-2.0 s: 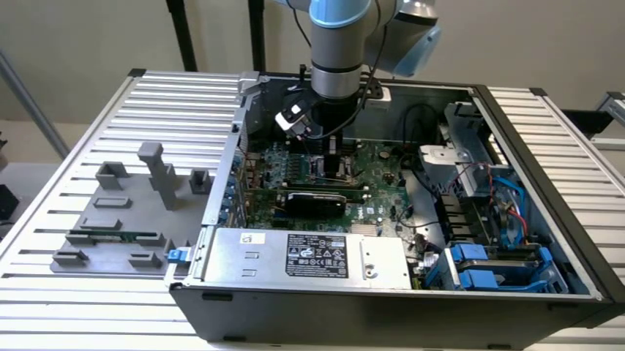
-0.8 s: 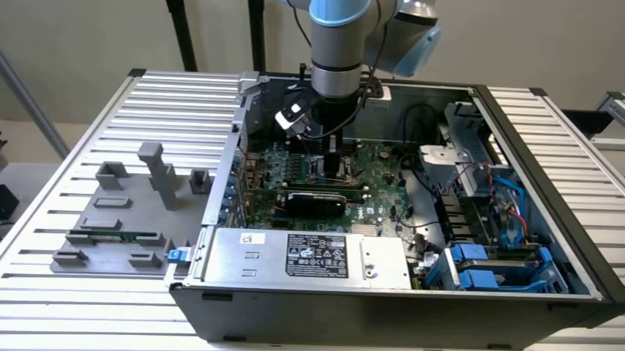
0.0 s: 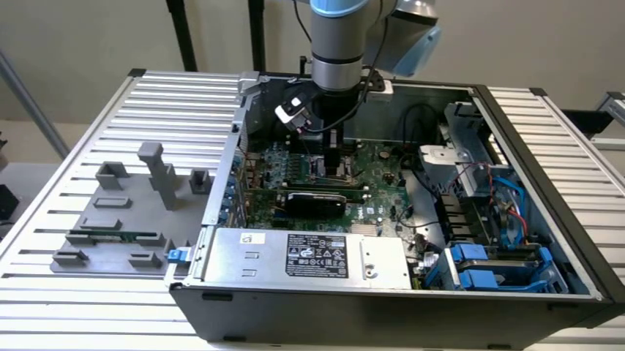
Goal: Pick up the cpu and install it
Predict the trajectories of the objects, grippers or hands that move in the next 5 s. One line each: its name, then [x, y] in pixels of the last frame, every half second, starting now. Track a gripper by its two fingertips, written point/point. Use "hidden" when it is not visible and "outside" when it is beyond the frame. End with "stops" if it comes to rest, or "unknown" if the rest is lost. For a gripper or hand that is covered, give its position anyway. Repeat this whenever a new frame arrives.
gripper: [330, 177]/[330, 159] [331, 172]/[331, 161] [331, 169]/[331, 164] [331, 166]/[331, 166] [331, 166]/[331, 166] [331, 166]/[331, 166] [331, 166]/[331, 166] [332, 164]/[332, 164] [339, 158]/[339, 158] [349, 151]/[349, 151] [361, 147]/[361, 146]

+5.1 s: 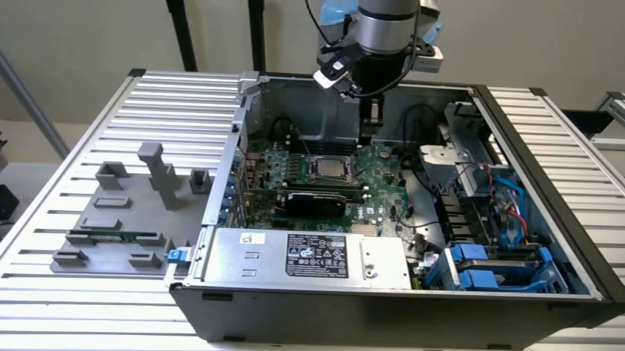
thin metal socket lever: [358, 174] [358, 174] [358, 174] [358, 173] [358, 172] [358, 171] [358, 171] [355, 167] [351, 164] [347, 163] [345, 163]
gripper: [364, 146]/[364, 146] [375, 146]/[375, 146] [387, 147]/[387, 146] [390, 150]/[390, 150] [389, 156]/[389, 155] [386, 158]/[386, 158] [378, 158]/[378, 157] [370, 157]/[370, 157] [362, 156]/[362, 156] [353, 156]/[353, 155] [344, 156]/[344, 156]

